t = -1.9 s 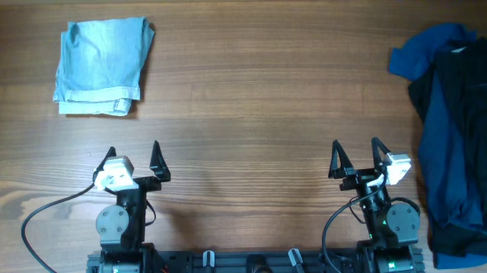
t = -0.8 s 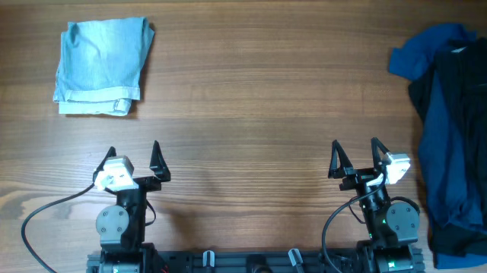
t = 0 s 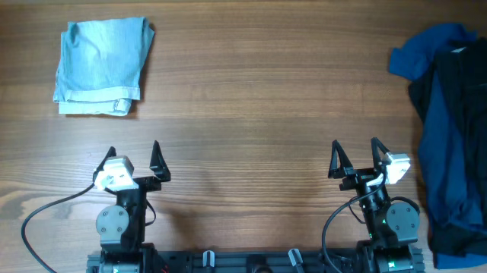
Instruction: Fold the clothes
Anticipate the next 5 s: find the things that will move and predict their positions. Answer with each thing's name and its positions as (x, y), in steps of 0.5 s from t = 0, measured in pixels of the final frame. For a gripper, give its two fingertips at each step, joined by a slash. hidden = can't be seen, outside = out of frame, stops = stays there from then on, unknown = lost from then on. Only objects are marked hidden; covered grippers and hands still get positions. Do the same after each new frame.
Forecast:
robot's right gripper: (337, 142)/(372, 139) (337, 142)/(372, 139) (337, 142)/(372, 139) (337, 142)/(372, 139) (337, 142)/(372, 139) (336, 142)/(373, 138) (335, 141)/(373, 134) (348, 144)/(391, 126) (342, 72)/(388, 61) (401, 17)/(447, 24) (448, 38)/(485, 51)

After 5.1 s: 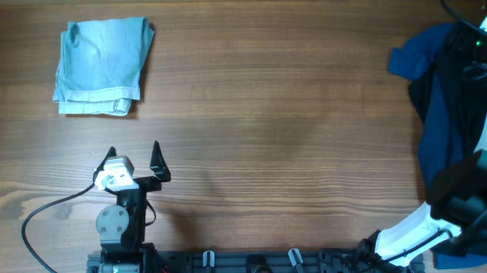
black shorts: (470, 112) (470, 112) (470, 112) (470, 112) (470, 112) (470, 112) (470, 112) (471, 105) (442, 88) (316, 91) (293, 93)
robot's right gripper: (449, 38)/(482, 49) (437, 39)/(470, 49) (429, 53)/(457, 60) (428, 54)/(462, 60) (434, 55)/(461, 58) (437, 52)/(465, 55) (442, 59)/(454, 60) (466, 47)/(467, 47) outside (231, 52)/(232, 52) (190, 82)/(191, 82)

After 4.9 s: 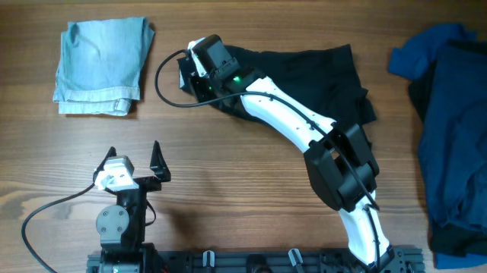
black shorts: (295, 93) (282, 94) (272, 95) (264, 97) stops
robot's left gripper: (115, 148)/(154, 142) (115, 148)/(154, 142) (115, 148)/(154, 142) (114, 148)/(154, 142) (109, 138)/(152, 135) (120, 77)/(166, 86) (158, 36)/(193, 42) (189, 38)/(219, 44) (187, 42)/(215, 46) (191, 52)/(213, 54) (201, 52)/(206, 52)
robot's right gripper: (195, 81)/(196, 81) (182, 81)/(182, 80) (166, 89)/(191, 76) (247, 55)/(276, 53) (296, 57)/(329, 60) (302, 57)/(337, 59) (323, 48)/(358, 53) (328, 40)/(357, 45) (322, 46)/(351, 50) (322, 44)/(351, 49) (325, 44)/(347, 47)

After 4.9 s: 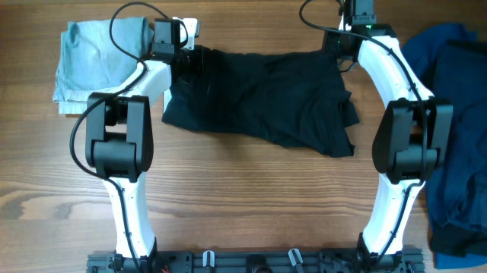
black shorts: (263, 98) (262, 97) (262, 96) (262, 96) (262, 96) (265, 93) (268, 125) (263, 123) (258, 121) (253, 118) (250, 118)
robot's left gripper: (201, 54)/(206, 54) (201, 44)/(207, 45) (203, 45)/(205, 45) (202, 45)/(206, 45) (203, 47)/(204, 47) (187, 38)/(187, 38) (175, 89)/(175, 89) (172, 85)/(172, 85) (170, 77)/(174, 77) (171, 76)/(173, 76) (168, 73)/(175, 73)
robot's right gripper: (326, 45)/(346, 47) (320, 53)/(343, 57) (320, 50)/(340, 53) (319, 49)/(338, 52) (328, 57)/(329, 57) (343, 56)/(344, 56) (352, 94)/(352, 94) (338, 53)/(338, 53) (311, 55)/(331, 57) (325, 87)/(350, 94) (315, 102)/(337, 111)

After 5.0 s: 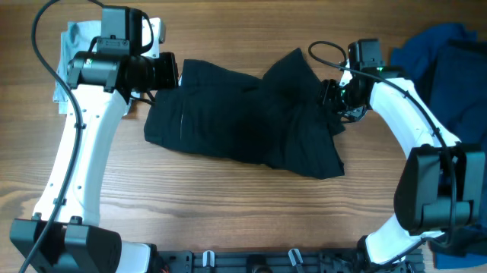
black shorts: (250, 118) (250, 118) (250, 118) (250, 118) (251, 118) (252, 115) (252, 114) (252, 114) (252, 115) (254, 117) (252, 130)
robot's left gripper: (168, 73)/(175, 73) (148, 79)/(175, 72) (147, 90)/(168, 81) (158, 95)/(174, 88) (172, 92)/(172, 92) (163, 64)/(163, 64) (163, 64)/(163, 64) (163, 64)/(163, 64) (164, 72)/(164, 72) (157, 87)/(157, 87) (157, 134)/(158, 134)
robot's right gripper: (315, 102)/(337, 111) (319, 112)/(324, 114) (319, 112)/(325, 115) (318, 111)/(326, 114) (322, 111)/(322, 111) (325, 104)/(325, 104) (322, 97)/(335, 102) (322, 110)/(322, 110) (333, 97)/(333, 97) (345, 118)/(346, 118) (347, 157)/(348, 157)

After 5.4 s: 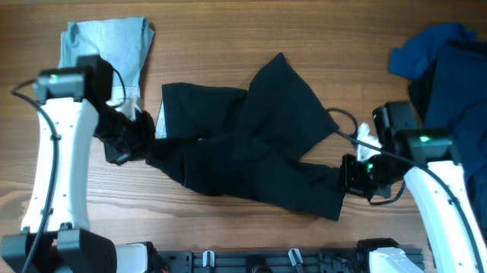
black shorts: (247, 143) (244, 149) (244, 150) (241, 151) (241, 151) (241, 151) (244, 149) (268, 136) (284, 126) stops
robot's left gripper: (159, 154)/(159, 154) (171, 201)/(178, 197) (160, 176)/(193, 157) (166, 84)/(167, 84) (178, 89)/(178, 89) (180, 97)/(180, 97) (183, 94)/(183, 94) (186, 74)/(186, 74) (181, 40)/(182, 40) (179, 68)/(184, 66) (191, 78)/(197, 74)
robot's right gripper: (337, 187)/(338, 188) (324, 201)/(333, 205) (320, 142)/(340, 148) (320, 91)/(320, 91) (296, 87)/(297, 87) (297, 85)/(297, 85) (294, 92)/(294, 92) (335, 87)/(335, 87) (352, 72)/(352, 72) (356, 76)/(364, 77) (354, 89)/(363, 91)

